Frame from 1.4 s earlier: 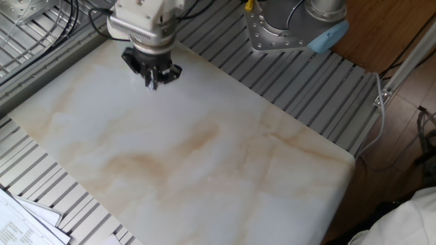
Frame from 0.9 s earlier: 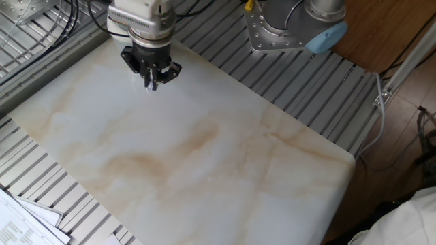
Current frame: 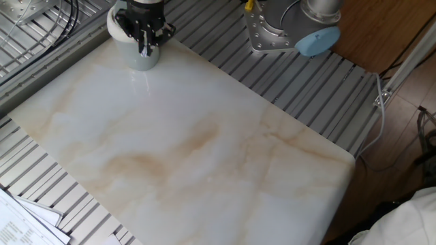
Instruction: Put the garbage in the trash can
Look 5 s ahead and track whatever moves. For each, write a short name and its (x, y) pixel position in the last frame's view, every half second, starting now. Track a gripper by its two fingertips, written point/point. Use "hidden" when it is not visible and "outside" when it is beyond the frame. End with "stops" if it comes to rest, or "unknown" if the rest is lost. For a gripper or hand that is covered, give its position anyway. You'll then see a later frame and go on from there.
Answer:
crumpled white paper scrap: (144, 48) (141, 37) (138, 27) (137, 26) hidden hidden hidden hidden hidden hidden hidden
gripper: (146, 52)/(145, 52) (136, 39)/(136, 38) (134, 27)/(134, 27) (148, 29)/(126, 23) (149, 28)/(126, 23) (144, 23)/(125, 19) (139, 17)/(120, 13) (143, 20)/(123, 16) (142, 19)/(133, 18) (140, 19)/(139, 19) (129, 11)/(129, 11)

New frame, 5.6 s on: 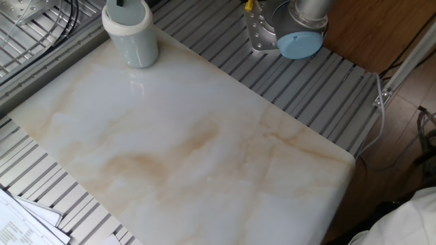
pale green swing lid: (126, 10) (126, 10) (130, 15) (131, 17) (131, 17) (131, 16) (130, 19) stops
gripper: (121, 6)/(120, 5) (121, 6)/(120, 5) (122, 7)/(121, 7) (126, 13)/(125, 13) (124, 11)/(124, 11) (121, 10)/(120, 9) (120, 20)/(119, 20) (120, 19)/(119, 19) (121, 13)/(120, 13) (121, 15)/(120, 15) (121, 19)/(120, 19)

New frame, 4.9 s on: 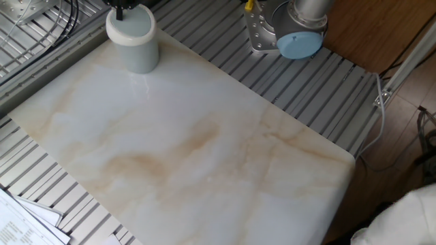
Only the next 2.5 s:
gripper: (121, 19)/(120, 19) (123, 13)/(123, 12) (126, 17)/(125, 16) (130, 30)/(130, 29) (133, 43)/(133, 43) (138, 64)/(137, 64)

